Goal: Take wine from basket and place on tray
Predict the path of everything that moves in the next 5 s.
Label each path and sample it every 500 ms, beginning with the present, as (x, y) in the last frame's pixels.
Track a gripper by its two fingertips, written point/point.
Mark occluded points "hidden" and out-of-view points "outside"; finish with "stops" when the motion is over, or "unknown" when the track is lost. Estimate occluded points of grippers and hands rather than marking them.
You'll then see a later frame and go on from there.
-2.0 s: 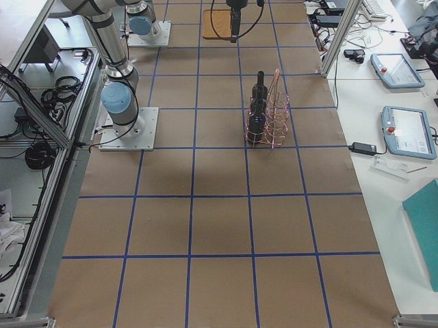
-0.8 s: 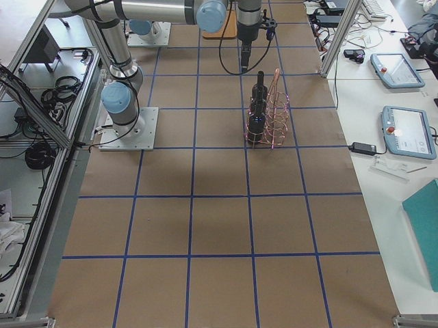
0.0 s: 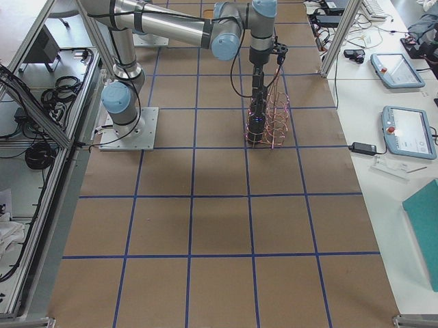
dark wine bottle: (258, 110) (258, 110) (258, 110) (259, 106) (255, 92) (241, 68) (228, 45) (221, 42) (218, 42) (216, 42) (214, 43)
right gripper: (257, 96)/(257, 89) (259, 96)/(259, 89) (260, 95)/(260, 90) (261, 89)/(261, 86) (256, 74)/(256, 71) (242, 47)/(242, 43) (229, 23)/(229, 19) (222, 23)/(222, 19) (219, 23)/(219, 20) (216, 24)/(216, 21) (221, 28)/(221, 25)

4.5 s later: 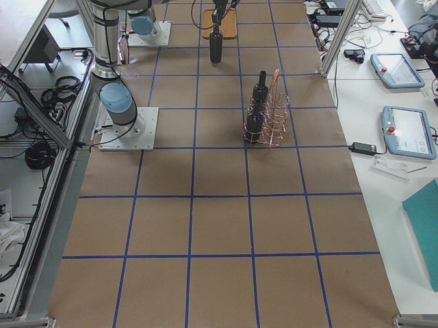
right gripper: (216, 24)/(216, 21) (221, 28)/(221, 25) (226, 32)/(226, 28) (231, 37)/(231, 32) (232, 39)/(232, 35) (236, 42)/(236, 37) stops
left gripper: outside outside outside outside outside (206, 3)/(206, 1) (207, 14)/(207, 11) (208, 22)/(208, 19) (209, 27)/(209, 23) stops

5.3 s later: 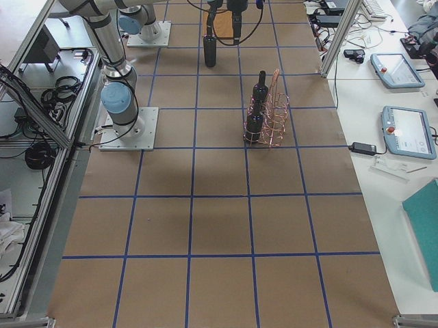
dark wine bottle: (210, 46) (221, 27) hidden hidden hidden (222, 8) stops

